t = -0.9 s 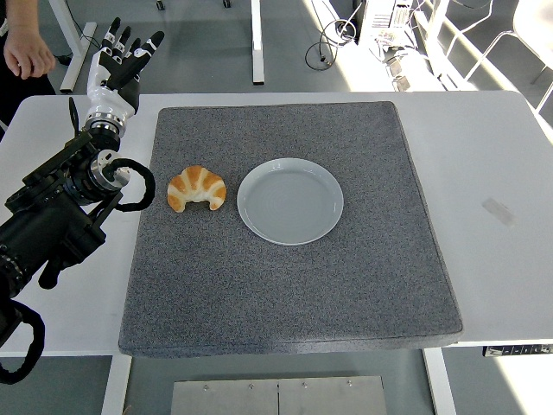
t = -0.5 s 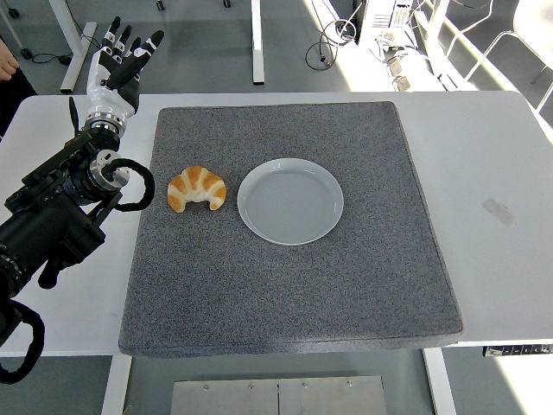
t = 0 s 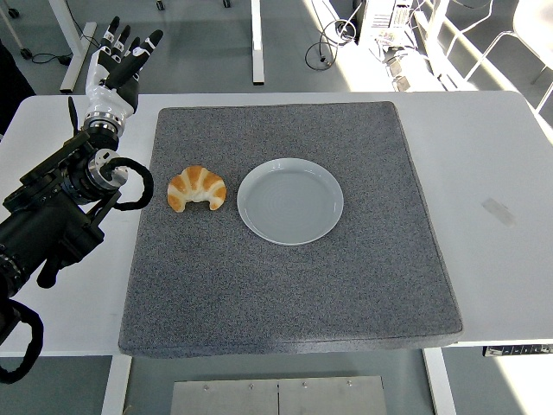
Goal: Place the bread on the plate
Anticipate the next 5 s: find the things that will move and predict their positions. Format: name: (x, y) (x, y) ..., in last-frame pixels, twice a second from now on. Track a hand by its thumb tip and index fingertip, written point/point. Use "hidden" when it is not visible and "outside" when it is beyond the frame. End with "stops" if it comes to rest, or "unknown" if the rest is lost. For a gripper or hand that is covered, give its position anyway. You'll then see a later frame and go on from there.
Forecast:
black and white robot hand: (161, 31)/(118, 17) (168, 37)/(126, 18) (187, 50)/(149, 14) (209, 93)/(186, 26) (209, 149)/(205, 79) (203, 191)/(213, 120) (188, 199)/(200, 135) (189, 197)/(200, 141) (194, 199)/(206, 147) (197, 201)/(210, 157) (199, 197)/(212, 166)
human hand: outside (12, 32)/(19, 31) outside outside outside outside outside (1, 31)/(3, 24) (1, 30)/(3, 24) (1, 24)/(4, 18) outside

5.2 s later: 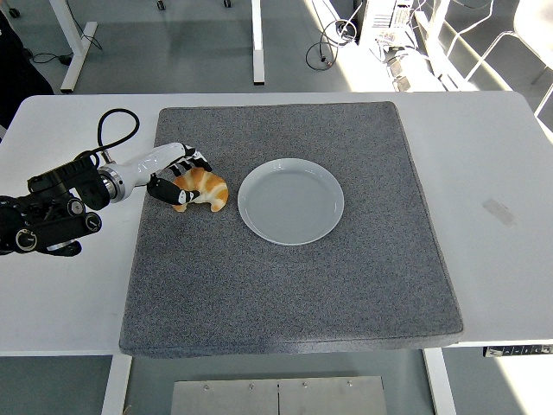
croissant: (200, 188) (202, 178) (217, 144) (257, 159) (285, 175) (289, 190) (290, 194) stops
black and white robot hand: (200, 194)/(212, 169) (202, 179)/(213, 160) (216, 146)/(227, 127) (256, 161)/(271, 145) (284, 178)/(299, 160) (288, 193)/(302, 176) (285, 205)/(304, 175) (289, 132)/(293, 78) (248, 58)/(221, 10) (201, 49)/(166, 15) (183, 49)/(143, 24)
human hand: outside outside (3, 25)/(8, 29) (24, 32)/(33, 35) (22, 31)/(31, 35) (19, 29)/(27, 32) (42, 21)/(51, 25) (45, 30)/(54, 35) (46, 30)/(54, 36) (19, 33)/(28, 39) (17, 32)/(26, 37)

